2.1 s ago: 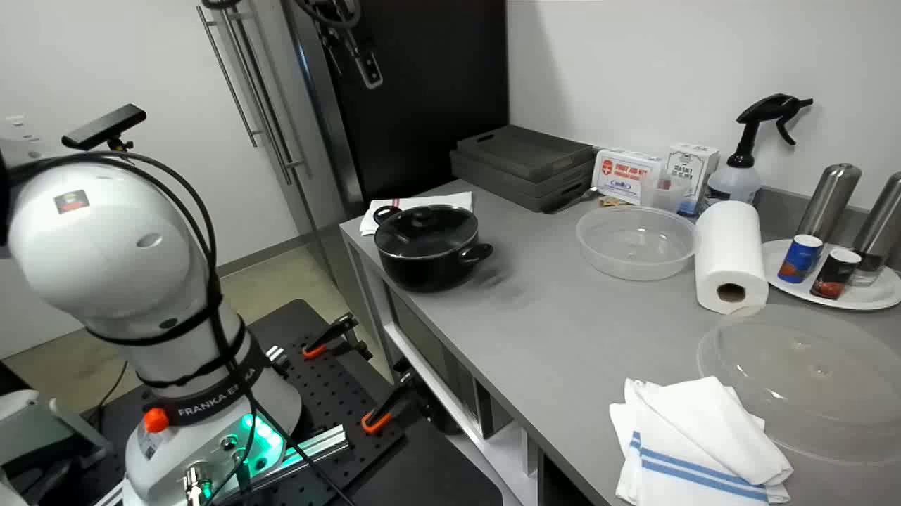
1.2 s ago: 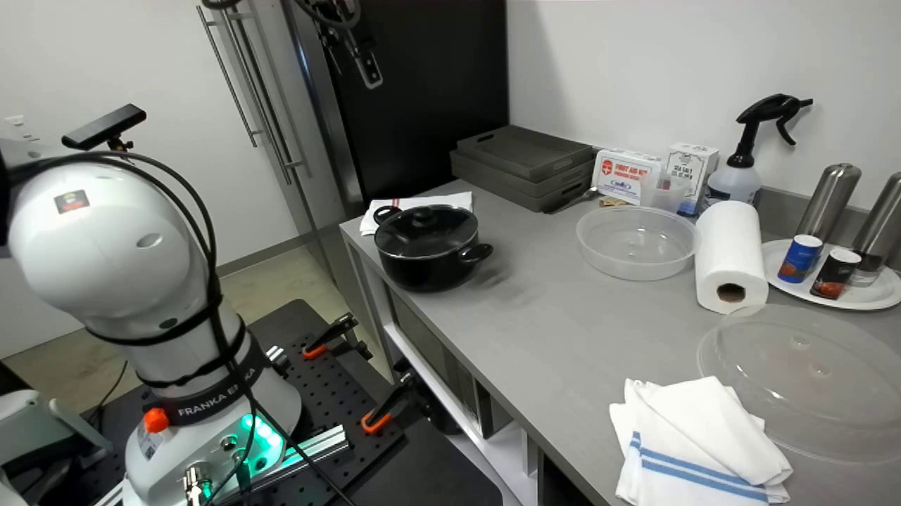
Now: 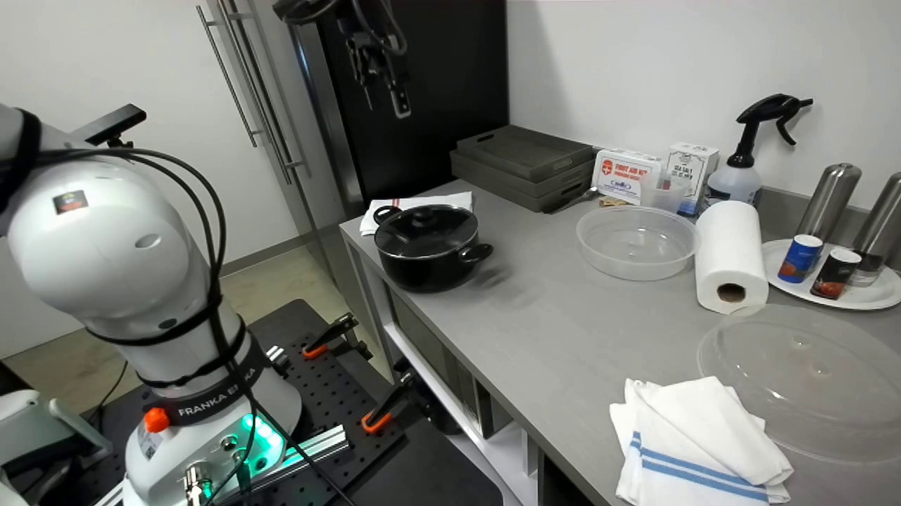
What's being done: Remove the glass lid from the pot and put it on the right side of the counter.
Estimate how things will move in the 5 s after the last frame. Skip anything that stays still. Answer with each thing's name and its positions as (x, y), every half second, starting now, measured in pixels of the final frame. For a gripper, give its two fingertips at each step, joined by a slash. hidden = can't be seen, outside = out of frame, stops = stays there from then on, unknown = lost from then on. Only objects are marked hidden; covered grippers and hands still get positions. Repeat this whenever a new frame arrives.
gripper: (406, 115)/(382, 109) (428, 132)/(403, 130) (445, 155)/(419, 151) (447, 172)/(419, 167) (441, 186)/(412, 178) (439, 201)/(409, 193) (439, 212)/(408, 203) (443, 213)/(413, 204) (443, 215)/(413, 205) (441, 222)/(411, 213) (441, 223)/(410, 214)

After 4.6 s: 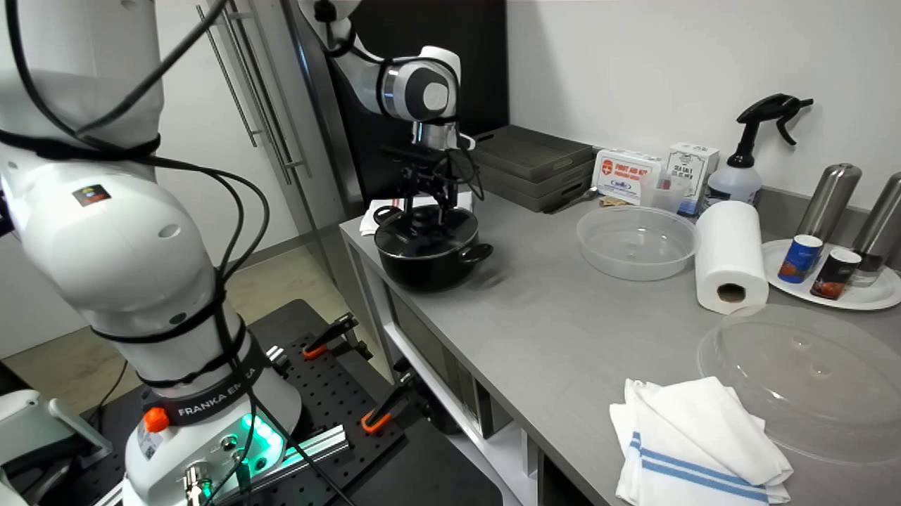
glass lid with black knob: (425, 231) (425, 231) (425, 231) (425, 231) (422, 226) (424, 214) (441, 200) (488, 195) (528, 204) (555, 226) (564, 251)
gripper: (441, 223)/(411, 213) (441, 223)/(410, 214) (435, 221)/(417, 216) (434, 220)/(417, 216) (430, 216)/(413, 212) (426, 201)/(409, 198) (447, 187)/(431, 185) (495, 181)/(478, 177) (536, 189)/(520, 182) (566, 214)/(552, 202) (574, 245)/(563, 232)

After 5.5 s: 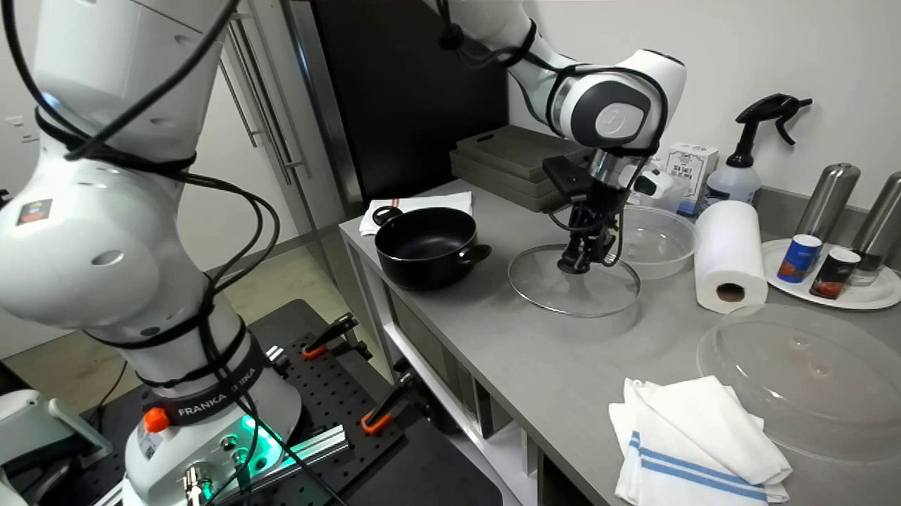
glass lid with black knob: (574, 278) (580, 290) (579, 280) (579, 273) (571, 280) (560, 295) (554, 308) (562, 311) stops
gripper: (579, 272)/(571, 257) (578, 284)/(571, 269) (580, 277)/(573, 262) (584, 266)/(576, 250) (575, 275)/(567, 259) (562, 290)/(554, 274) (557, 303)/(549, 287) (566, 305)/(559, 291) (571, 305)/(563, 290) (579, 304)/(564, 278) (580, 288)/(563, 263)

